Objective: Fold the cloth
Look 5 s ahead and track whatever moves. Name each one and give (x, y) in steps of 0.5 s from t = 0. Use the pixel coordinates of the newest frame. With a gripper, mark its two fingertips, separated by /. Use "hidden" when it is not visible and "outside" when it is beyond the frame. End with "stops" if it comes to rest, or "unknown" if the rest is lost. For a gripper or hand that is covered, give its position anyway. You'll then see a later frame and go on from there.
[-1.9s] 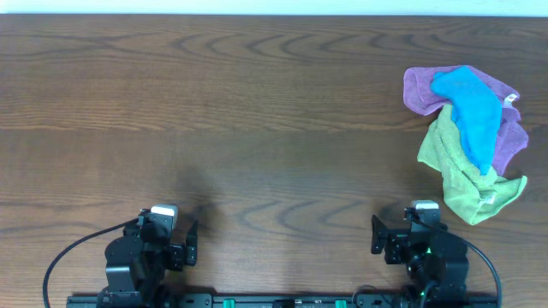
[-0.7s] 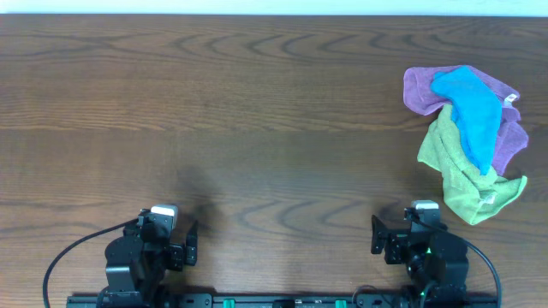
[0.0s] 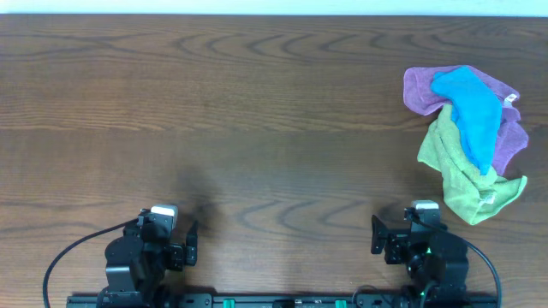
robot's right gripper: (374, 218)/(416, 216) (374, 218)/(416, 216) (374, 218)/(416, 216) (374, 218)/(416, 216) (374, 218)/(416, 216) (374, 218)/(416, 216) (375, 214)/(417, 213) (417, 166)/(467, 178) (465, 119)/(510, 146) (460, 128)/(500, 153) (466, 128)/(495, 148)

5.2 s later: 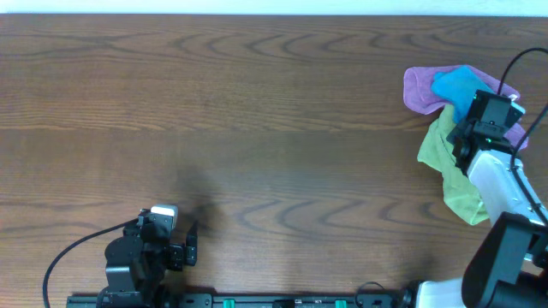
blue cloth: (473, 113) (473, 104) (381, 132) (283, 161) (287, 169) (298, 174) (300, 174) (300, 174) (300, 174) (298, 174) (296, 171)
robot's right gripper: (474, 132)/(488, 142) (486, 108)/(486, 108) (390, 109)/(390, 109) (285, 144)/(285, 144) (307, 139)/(334, 129) (286, 168)/(308, 151) (270, 207)/(288, 186) (278, 213)/(293, 192) (280, 211)/(292, 195) (287, 197)/(287, 197) (272, 140)/(272, 140)

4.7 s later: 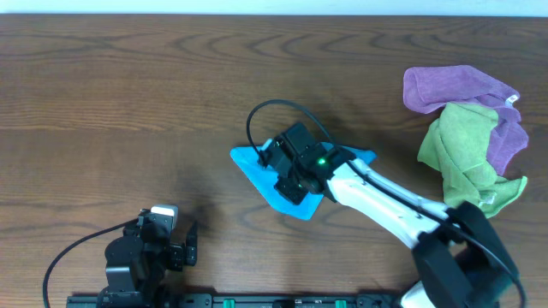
blue cloth: (298, 174) (294, 170) (291, 166) (287, 162) (287, 162) (287, 162) (287, 162) (287, 162) (287, 162) (287, 162) (291, 156)
robot's right gripper: (282, 182)/(282, 182) (263, 118)/(263, 118) (268, 103)/(289, 90) (274, 78)/(304, 67) (320, 122)/(356, 118) (310, 145)/(342, 146) (315, 168)/(343, 163) (334, 153)/(361, 157) (342, 145)/(362, 154) (337, 144)/(354, 153) (343, 143)/(345, 143)

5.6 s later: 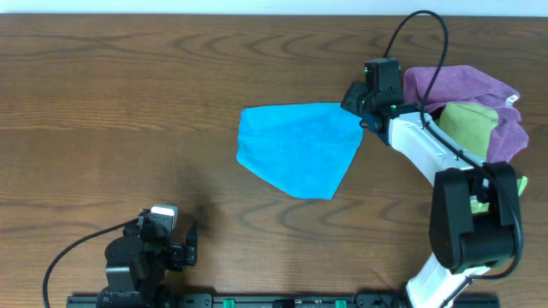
robot's left gripper: (157, 215)/(197, 224) (157, 215)/(197, 224) (157, 215)/(197, 224) (156, 215)/(196, 224) (167, 215)/(205, 224) (181, 217)/(214, 221) stops
robot's right gripper: (349, 92)/(364, 100) (354, 137)/(375, 148) (343, 166)/(364, 177) (339, 169)/(345, 173) (349, 154)/(349, 154) (276, 146)/(284, 146) (273, 154)/(291, 151) (302, 156)/(322, 154) (306, 159)/(323, 158) (304, 156)/(318, 156) (309, 151)/(309, 151)

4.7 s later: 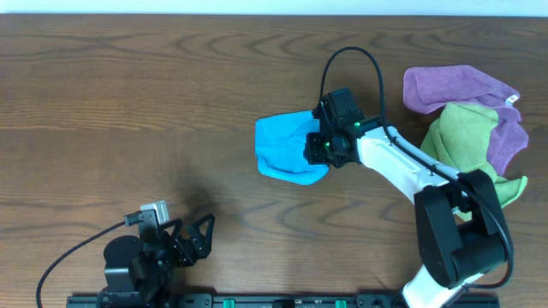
blue cloth: (304, 144) (306, 146) (308, 147) (311, 149) (316, 151) (322, 153) stops
robot's left gripper: (183, 220)/(212, 218) (184, 218)/(212, 214) (201, 216)/(223, 209) (206, 202)/(219, 186) (231, 200)/(246, 185) (250, 193)/(265, 178) (268, 188)/(285, 173) (277, 183)/(295, 169) (284, 183)/(304, 170) (300, 177)/(300, 177) (291, 158)/(291, 158)
robot's right gripper: (306, 154)/(316, 154) (309, 148)/(309, 148) (347, 149)/(347, 149) (380, 160)/(380, 160) stops

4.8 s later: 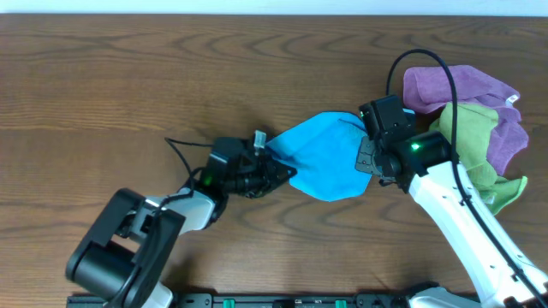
blue cloth: (327, 154) (320, 151) (312, 145) (301, 138) (301, 138) (302, 137) (307, 132) (304, 125) (295, 122) stops
robot's left gripper: (295, 171)/(295, 171) (276, 149)/(276, 149) (260, 127)/(261, 126) (235, 127)/(242, 119) (240, 156)/(258, 139) (266, 169)/(284, 153) (295, 143)/(295, 142) (260, 119)/(260, 118) (234, 116)/(240, 103) (221, 117)/(230, 98) (232, 127)/(243, 109)
robot's right gripper: (379, 159)/(379, 159) (373, 158)/(373, 158) (350, 114)/(350, 114) (335, 96)/(335, 96) (337, 95)/(337, 95) (337, 95)/(337, 95) (338, 101)/(338, 101) (338, 103)/(338, 103) (329, 98)/(335, 99) stops

